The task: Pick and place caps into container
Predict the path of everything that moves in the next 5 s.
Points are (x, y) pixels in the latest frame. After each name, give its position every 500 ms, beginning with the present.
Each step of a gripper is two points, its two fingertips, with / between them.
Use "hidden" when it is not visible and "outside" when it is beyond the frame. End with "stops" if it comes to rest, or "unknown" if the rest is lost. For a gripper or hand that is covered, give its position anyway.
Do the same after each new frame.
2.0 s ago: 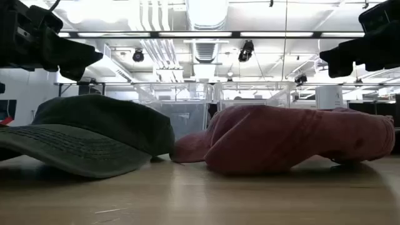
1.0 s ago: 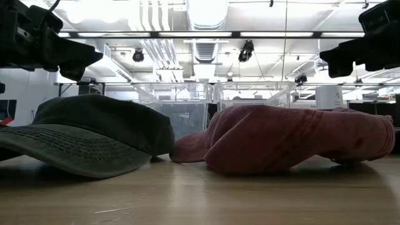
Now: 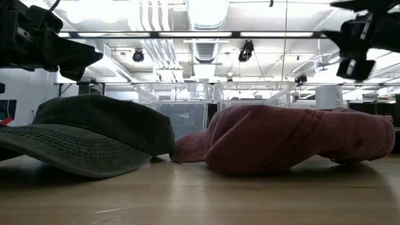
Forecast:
black cap: hidden hidden hidden hidden hidden hidden (336, 117) (310, 81) (284, 45) (271, 57) (258, 70)
clear plastic container: (173, 115) (173, 115) (173, 115) (173, 115) (172, 115) (172, 115) (171, 115) (167, 115) (164, 115) stops
clear plastic container: (254, 114) (254, 114) (254, 114) (254, 114) (253, 114) (252, 114) (250, 114) (244, 114) (239, 115) stops
robot's right gripper: (331, 7)/(324, 31) (368, 76)/(368, 88) outside outside/(395, 116) (388, 143)/(378, 125) (352, 136)/(352, 127) (355, 103)/(355, 103) (340, 69)/(340, 69) (309, 29)/(309, 29) (281, 55)/(282, 55) (257, 79)/(259, 80)

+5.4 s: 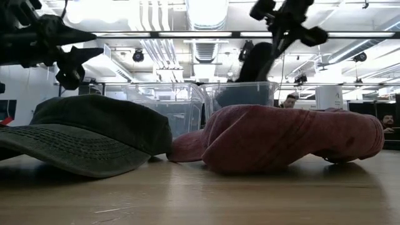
black cap: (247, 79) (245, 101) (247, 111) stops
dark green cap: (86, 135) (86, 135) (86, 135) (86, 135) (86, 135) (86, 135) (100, 136) (111, 136) (122, 136) (94, 137) (72, 130)
faded red cap: (276, 137) (276, 137) (276, 137) (276, 137) (276, 137) (276, 137) (290, 139) (296, 138) (302, 138) (308, 138) (312, 138)
robot's left gripper: (100, 52)/(94, 40) (98, 34)/(92, 19) (101, 43)/(97, 29) (71, 67)/(69, 59) (33, 88)/(33, 88) (35, 113)/(35, 113) (109, 91)/(109, 91) (114, 69)/(114, 69) (124, 88)/(124, 88) (81, 141)/(81, 141) (45, 115)/(45, 115)
robot's right gripper: (274, 56)/(275, 57) (262, 62)/(264, 63) (249, 54)/(258, 58) (252, 26)/(259, 37) (241, 52)/(256, 66) (174, 89)/(195, 108) (166, 114)/(185, 124) (215, 61)/(221, 77) (240, 37)/(271, 80) (136, 76)/(181, 141) (136, 102)/(165, 133)

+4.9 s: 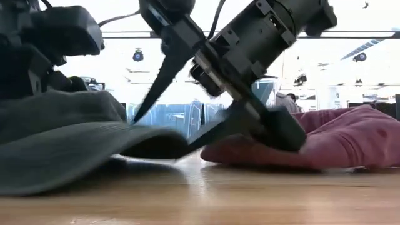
black cap: (246, 112) (246, 112) (246, 112) (246, 112) (244, 113) (245, 114) (249, 114) (253, 117) stops
dark green cap: (72, 139) (100, 119) (148, 71) (209, 24) (248, 41) (242, 70) (255, 84) (262, 103) stops
clear plastic container: (240, 113) (240, 113) (240, 113) (240, 113) (240, 113) (240, 113) (246, 112) (259, 113) stops
robot's left gripper: (47, 123)/(47, 123) (65, 111)/(65, 111) (122, 4)/(122, 4) outside outside outside outside outside outside (140, 3)/(140, 3) (183, 64)/(183, 64)
robot's right gripper: (137, 120)/(169, 152) (136, 86)/(159, 112) (192, 31)/(192, 31) outside (256, 12)/(256, 12) (244, 48)/(245, 48) (258, 55)/(258, 55) (256, 78)/(259, 79) (245, 50)/(256, 57) (323, 57)/(336, 67) (333, 122)/(348, 132)

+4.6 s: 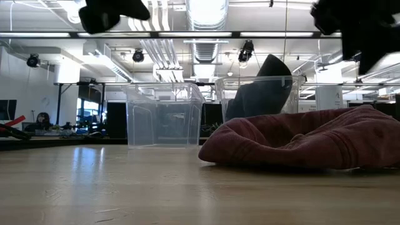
faded red cap: (311, 139) (303, 141) (222, 139) (138, 136) (136, 138) (126, 139) (116, 140) (121, 128) (136, 108) (150, 88) (190, 37)
robot's left gripper: (146, 12)/(146, 12) (191, 71)/(191, 71) (161, 135)/(161, 135) (157, 70)/(157, 69) (145, 154)/(145, 154) (122, 185)/(122, 186) (116, 195)/(116, 195) (128, 192)/(128, 192) (163, 172)/(163, 172) (153, 86)/(153, 86) outside
robot's right gripper: (341, 64)/(355, 76) (325, 123)/(342, 135) (266, 12)/(275, 52) (288, 85)/(302, 99) (252, 126)/(267, 137) (223, 118)/(233, 132) (233, 132)/(243, 144) (221, 133)/(230, 146) (201, 109)/(207, 122) (197, 54)/(198, 55) outside

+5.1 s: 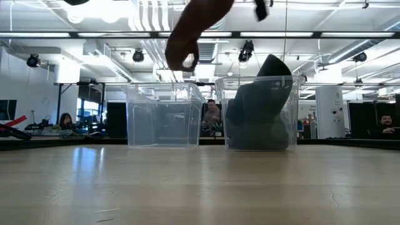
faded red cap: (199, 25) (184, 103) (178, 114) stops
clear plastic container: (164, 115) (171, 112) stops
robot's left gripper: outside outside outside outside outside (94, 17)/(94, 17) (91, 48)/(91, 48) (91, 50)/(91, 50) (97, 40)/(97, 40) (97, 46)/(97, 46) (97, 55)/(97, 55)
robot's right gripper: outside (184, 76)/(184, 76) (183, 42)/(192, 48) outside/(244, 3) outside/(288, 13) outside (307, 35)/(301, 50) (306, 48)/(302, 62) stops

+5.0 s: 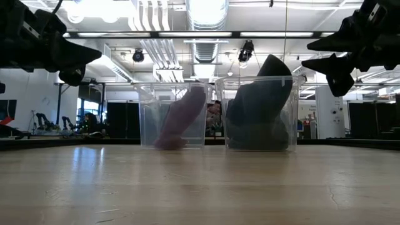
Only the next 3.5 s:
robot's right gripper: (306, 48)/(302, 62) (306, 48)/(302, 62) (336, 1)/(319, 16) (339, 24)/(323, 35) (341, 35)/(325, 45) stops

